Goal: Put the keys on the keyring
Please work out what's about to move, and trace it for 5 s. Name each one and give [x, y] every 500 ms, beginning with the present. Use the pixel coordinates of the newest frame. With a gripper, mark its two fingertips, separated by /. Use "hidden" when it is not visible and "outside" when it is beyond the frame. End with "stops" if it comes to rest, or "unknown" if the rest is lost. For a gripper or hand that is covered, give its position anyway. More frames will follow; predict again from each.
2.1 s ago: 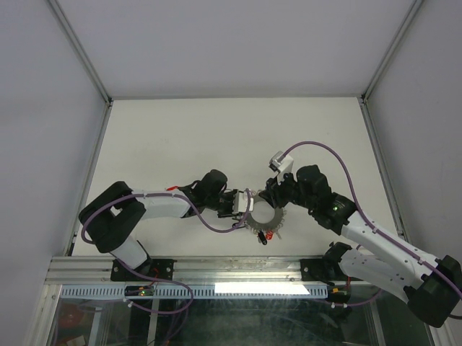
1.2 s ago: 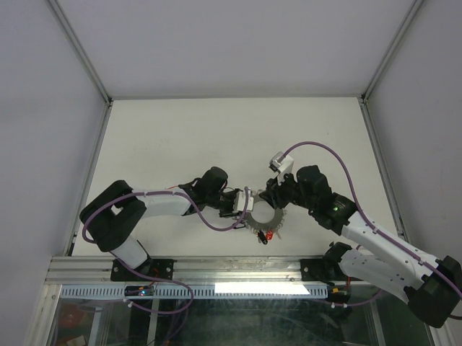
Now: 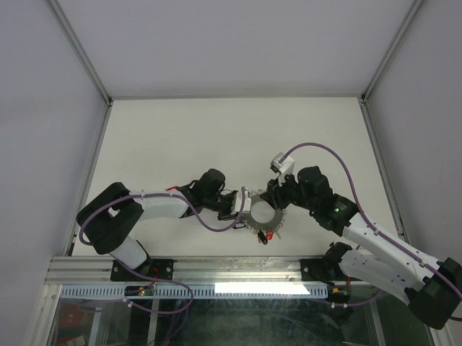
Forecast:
large metal keyring with tagged keys: [263, 214] [263, 214] [264, 214] [265, 215] [266, 216] [266, 215] [265, 214] [263, 213] [262, 211] [260, 208] [258, 205]
robot's left gripper: [245, 212]/[244, 218] [244, 210]/[243, 216] [244, 204]/[243, 212] [244, 207]/[243, 214] [245, 211]/[245, 212] [246, 209]/[246, 209] [247, 204]/[247, 205] [245, 203]/[245, 204] [240, 203]/[240, 203] [237, 191]/[238, 197] [237, 200]/[239, 206]
robot's right gripper: [261, 195]/[266, 190] [260, 195]/[266, 190] [260, 196]/[265, 190] [260, 196]/[265, 191] [260, 196]/[265, 191] [260, 197]/[265, 192] [257, 203]/[263, 195] [256, 217]/[258, 208] [259, 208]/[261, 201] stops

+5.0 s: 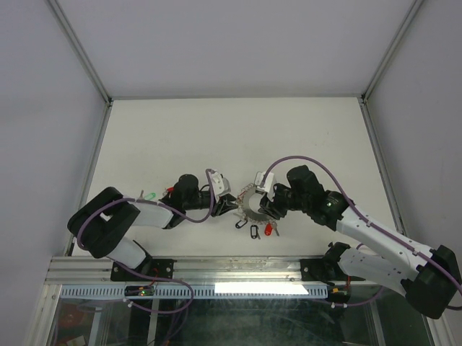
large metal keyring with tagged keys: [258, 205] [258, 205] [258, 205] [258, 205] [258, 204] [258, 204] [258, 203] [252, 205] [248, 206] [245, 207] [245, 208]
robot's left gripper: [236, 200]/[238, 206] [241, 206]/[244, 210] [238, 202]/[241, 204] [237, 207]/[241, 208] [240, 208]/[244, 210] [242, 209]/[243, 210] [242, 203]/[242, 203] [243, 196]/[244, 196] [243, 191]/[243, 192] [240, 201]/[240, 202] [240, 201]/[240, 202]
robot's right gripper: [258, 210]/[261, 201] [259, 211]/[262, 202] [259, 212]/[262, 203] [258, 213]/[261, 204] [258, 212]/[261, 203] [257, 213]/[260, 204] [257, 204]/[261, 195] [254, 208]/[257, 197] [252, 206]/[254, 196] [249, 202]/[249, 195] [243, 204]/[244, 199]

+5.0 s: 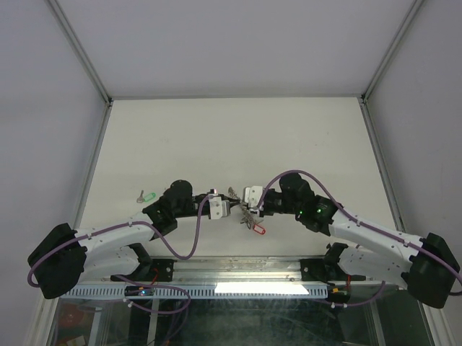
robot's left gripper: [240, 201]/[240, 202] [240, 202]/[240, 203] [240, 202]/[240, 203] [240, 202]/[240, 203] [241, 203]/[241, 203] [240, 202]/[241, 206] [234, 203]/[236, 210] [235, 197]/[236, 201] [235, 194]/[237, 201] [236, 196]/[238, 201] [238, 199]/[240, 205]

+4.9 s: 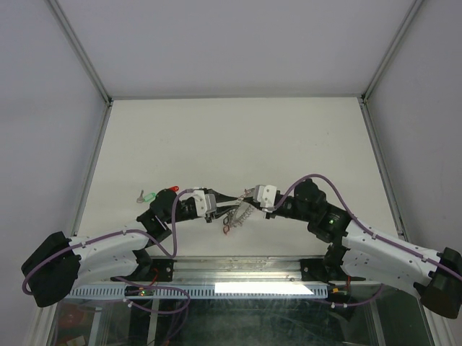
robot's left gripper: [238, 199]/[239, 205] [240, 198]/[241, 203] [240, 198]/[241, 203] [235, 192]/[239, 207] [235, 196]/[237, 209] [239, 201]/[240, 210] [235, 200]/[235, 203] [235, 195]/[237, 207] [237, 195]/[239, 205] [235, 188]/[237, 196] [232, 187]/[235, 196]

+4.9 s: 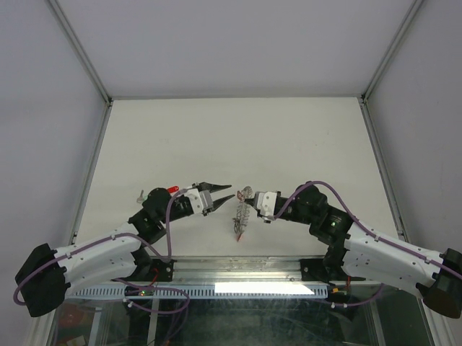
robot's left gripper: [232, 187]/[235, 194] [239, 200]/[241, 209] [241, 198]/[242, 205] [242, 199]/[243, 202] [242, 202]/[242, 203] [240, 207]/[240, 208] [239, 207]/[239, 208] [241, 205]/[241, 206] [241, 205]/[241, 206] [240, 204]/[241, 209] [236, 197]/[238, 206]
robot's right gripper: [244, 200]/[244, 200] [244, 200]/[244, 200] [244, 200]/[244, 200] [243, 202]/[243, 202] [242, 203]/[243, 200] [243, 212]/[244, 202] [242, 210]/[243, 204] stops

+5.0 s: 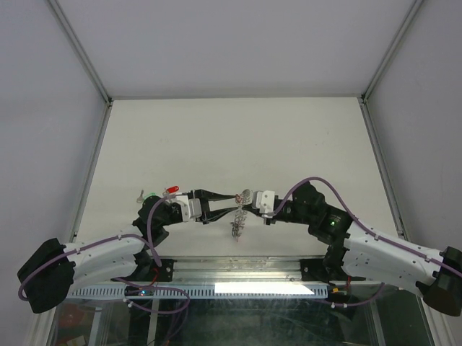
robot's left gripper: [236, 197]/[238, 206] [235, 196]/[237, 206] [234, 198]/[237, 208] [230, 201]/[232, 213] [216, 185]/[225, 197] [197, 172]/[214, 172] [172, 186]/[188, 181] [160, 192]/[170, 188] [162, 192]/[167, 190] [164, 190]/[166, 190] [173, 185]/[173, 185]
robot's right gripper: [242, 208]/[242, 208] [240, 209]/[240, 209] [240, 212]/[240, 212] [240, 212]/[240, 212] [240, 210]/[240, 210] [246, 193]/[246, 193] [246, 198]/[246, 198] stops

